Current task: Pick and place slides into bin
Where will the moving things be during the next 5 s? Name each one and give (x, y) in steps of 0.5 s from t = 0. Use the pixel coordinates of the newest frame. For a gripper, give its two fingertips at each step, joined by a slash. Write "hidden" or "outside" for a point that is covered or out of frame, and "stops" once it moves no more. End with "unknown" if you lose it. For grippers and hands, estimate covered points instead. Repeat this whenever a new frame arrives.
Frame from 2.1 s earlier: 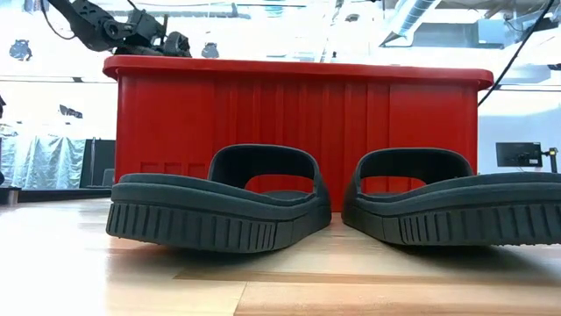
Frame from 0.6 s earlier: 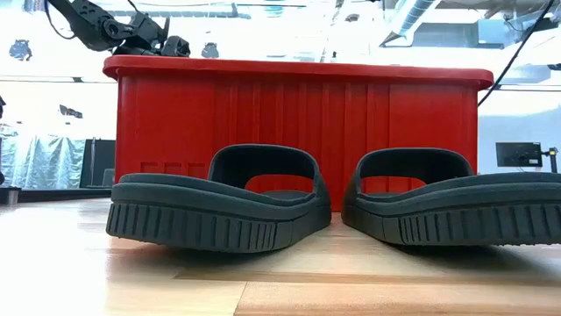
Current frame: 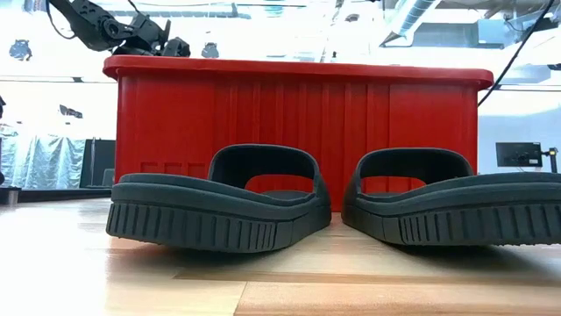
robot's left gripper: (215, 90)/(215, 86) (214, 93)/(214, 89) (212, 98)/(213, 94) (211, 100)/(212, 97) (210, 102)/(211, 100) (208, 104)/(210, 102) (210, 102)/(212, 99) (211, 97)/(215, 93) (209, 99)/(213, 96) (208, 74)/(213, 69) outside

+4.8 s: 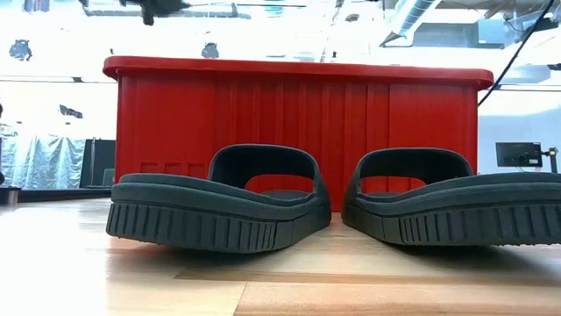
robot's left gripper: (191, 6)/outside outside outside outside outside outside outside stops
robot's right gripper: (367, 4)/(372, 4) outside outside outside outside/(409, 5) outside outside/(470, 7) (478, 61)/(477, 74) (450, 85)/(443, 92) (451, 153)/(443, 145) (416, 174)/(415, 163)

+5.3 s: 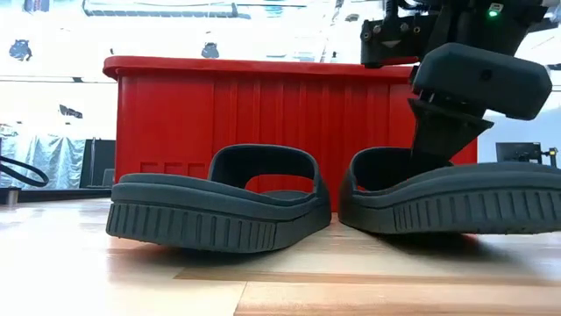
black slide sandal: (453, 195) (454, 124) (456, 53) hidden hidden hidden (389, 33) hidden hidden hidden hidden
robot's right gripper: (415, 194)/(414, 193) (435, 160)/(435, 160) (429, 37)/(429, 37) outside outside outside (371, 58)/(371, 58) (351, 111)/(351, 111) (358, 144)/(358, 144) (360, 161)/(360, 161) (365, 166)/(365, 166)

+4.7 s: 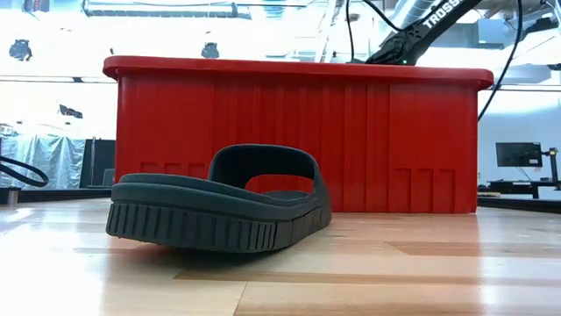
robot's left gripper: outside outside outside outside outside outside outside outside (142, 8)/outside (170, 81)/(152, 66) (218, 138)/(210, 134)
robot's right gripper: (361, 164)/(361, 164) (368, 169)/(368, 169) (372, 175)/(372, 174) (369, 178)/(370, 174) (368, 170)/(369, 165) (353, 104)/(356, 98) outside outside outside outside outside

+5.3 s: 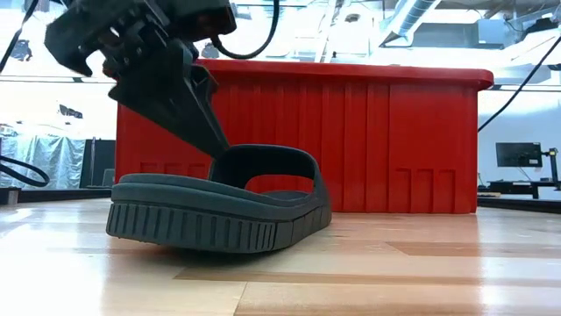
black slide sandal: (219, 204) (220, 202) (217, 193) (224, 161) (286, 60) (347, 11) hidden hidden hidden hidden hidden
robot's left gripper: (228, 152)/(219, 151) (236, 167)/(234, 171) (236, 169)/(236, 169) (251, 149)/(251, 149) (297, 64)/(297, 64) outside outside outside outside outside outside

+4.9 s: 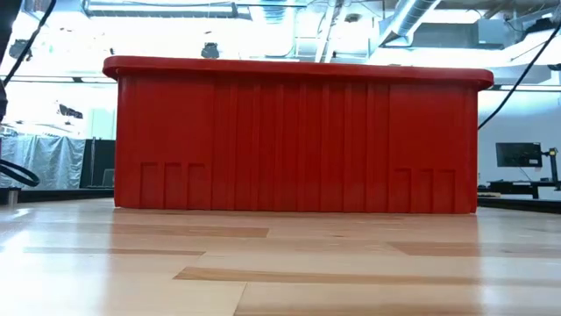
black slide sandal: hidden hidden hidden hidden hidden hidden hidden hidden hidden (328, 5) (347, 11)

